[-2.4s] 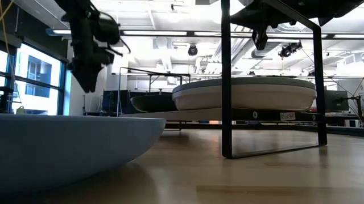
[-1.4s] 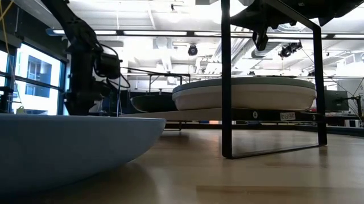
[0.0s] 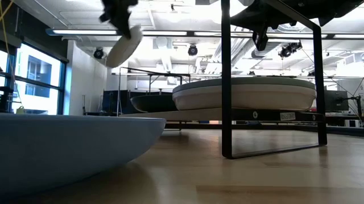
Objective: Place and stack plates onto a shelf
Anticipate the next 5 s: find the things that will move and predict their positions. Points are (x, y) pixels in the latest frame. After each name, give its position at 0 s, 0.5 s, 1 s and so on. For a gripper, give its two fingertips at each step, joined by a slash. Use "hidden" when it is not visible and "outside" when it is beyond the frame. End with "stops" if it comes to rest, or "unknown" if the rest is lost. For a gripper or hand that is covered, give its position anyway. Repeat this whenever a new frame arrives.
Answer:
white plate: (124, 47) (180, 18) (182, 44) (183, 70) (174, 86) (168, 94) stops
robot's left gripper: (129, 38)/(129, 38) (172, 9)/(172, 9) (168, 45)/(168, 45) (164, 67)/(164, 67) (157, 84)/(157, 84) (158, 84)/(155, 85) (170, 45)/(170, 38) (164, 4)/outside (152, 11)/outside (143, 6)/outside outside
robot's right gripper: (229, 21)/(229, 21) (229, 21)/(229, 21) (234, 19)/(234, 19) (251, 19)/(251, 19) (250, 24)/(250, 24) (250, 27)/(250, 27) (249, 25)/(249, 25) (246, 17)/(246, 17) (240, 17)/(240, 17) (240, 8)/(240, 17) (240, 11)/(240, 25)

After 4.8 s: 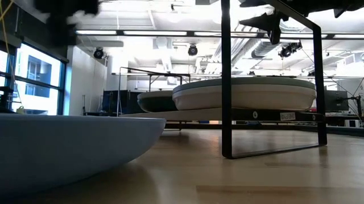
pink plate: hidden hidden hidden hidden (71, 8) (142, 46) (185, 77) (179, 82) (177, 85) (175, 92) (174, 94)
robot's left gripper: (74, 45)/(72, 28) outside outside outside (12, 34)/(12, 34) (144, 66)/(144, 66) (156, 75)/(156, 75) (152, 77)/(154, 77) (158, 75)/(163, 72) (160, 61)/(168, 54) (160, 31)/(165, 23)
robot's right gripper: (240, 8)/(240, 22) (241, 17)/(241, 30) (242, 24)/(243, 37) (242, 26)/(244, 39) (242, 27)/(244, 39) (242, 28)/(244, 40) (242, 29)/(244, 40) (242, 29)/(244, 40) (242, 29)/(245, 41) (242, 29)/(245, 41) (241, 22)/(243, 35)

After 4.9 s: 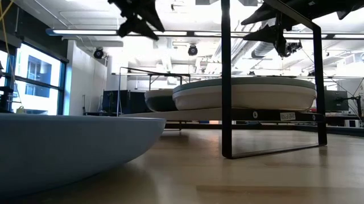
stack of cream and grey-green plates: (244, 95) (244, 95) (244, 95) (244, 95) (244, 95) (244, 95) (244, 95) (239, 95) (233, 96) (227, 97) (224, 98)
shelf with black metal frame: (222, 102) (222, 102) (222, 102) (222, 102) (222, 102) (222, 102) (222, 102) (220, 102) (218, 102) (216, 103) (214, 103)
robot's left gripper: (158, 40)/(163, 33) (147, 12)/(148, 1) (143, 11)/(143, 0) stops
robot's right gripper: (241, 26)/(243, 38) (239, 12)/(240, 25) (241, 1)/(240, 16) outside outside (343, 118)/(343, 118) (295, 113)/(295, 113) (277, 114)/(277, 114) (281, 116)/(281, 116) (284, 101)/(284, 101) (270, 101)/(270, 101)

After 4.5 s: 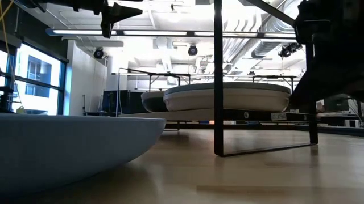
light blue plate: (54, 150) (54, 150) (54, 150) (54, 150) (54, 150) (54, 150) (54, 150) (54, 150) (55, 144) (74, 108) (146, 47)
stack of cream and grey-green plates: (227, 97) (224, 98) (221, 99) stops
robot's left gripper: (143, 11)/(143, 0) (142, 11)/(143, 1) (142, 11)/(143, 1) (142, 10)/outside (142, 10)/outside (84, 27)/(82, 11) (8, 89)/(11, 73) (11, 115)/(17, 101) (5, 135)/(11, 123) outside (118, 44)/(118, 43)
robot's right gripper: (284, 101)/(284, 101) (270, 101)/(270, 101) (350, 53)/(350, 53) outside (254, 7)/(254, 7) (252, 11)/(252, 11) (252, 18)/(252, 18) (254, 23)/(254, 23) stops

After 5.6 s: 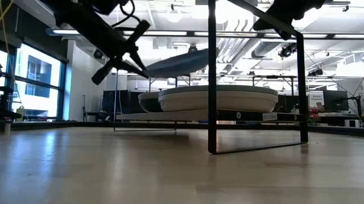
light blue plate: (179, 64) (181, 81) (173, 88) (170, 91) stops
robot's left gripper: (150, 75)/(150, 75) (149, 88)/(149, 88) (148, 91)/(149, 89) (142, 84)/(148, 78) (141, 50)/(147, 40) outside outside outside outside (93, 15)/(93, 15) (96, 33)/(96, 33)
robot's right gripper: (254, 28)/(254, 28) (254, 28)/(254, 28) (254, 28)/(254, 28) (254, 28)/(254, 28) (248, 19)/(248, 19) outside outside stops

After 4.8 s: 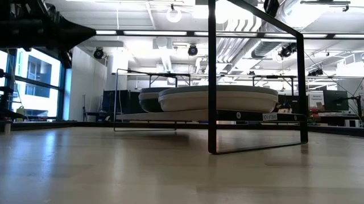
robot's left gripper: (96, 32)/(96, 32) (96, 43)/(96, 43) (96, 45)/(96, 45) (96, 45)/(96, 45) (96, 45)/(96, 45) (96, 45)/(96, 45) (96, 45)/(96, 45) (95, 43)/(95, 43) (88, 42)/(88, 42) stops
robot's right gripper: outside outside outside (298, 11)/(298, 11) (293, 32)/(293, 32) (292, 44)/(292, 44) stops

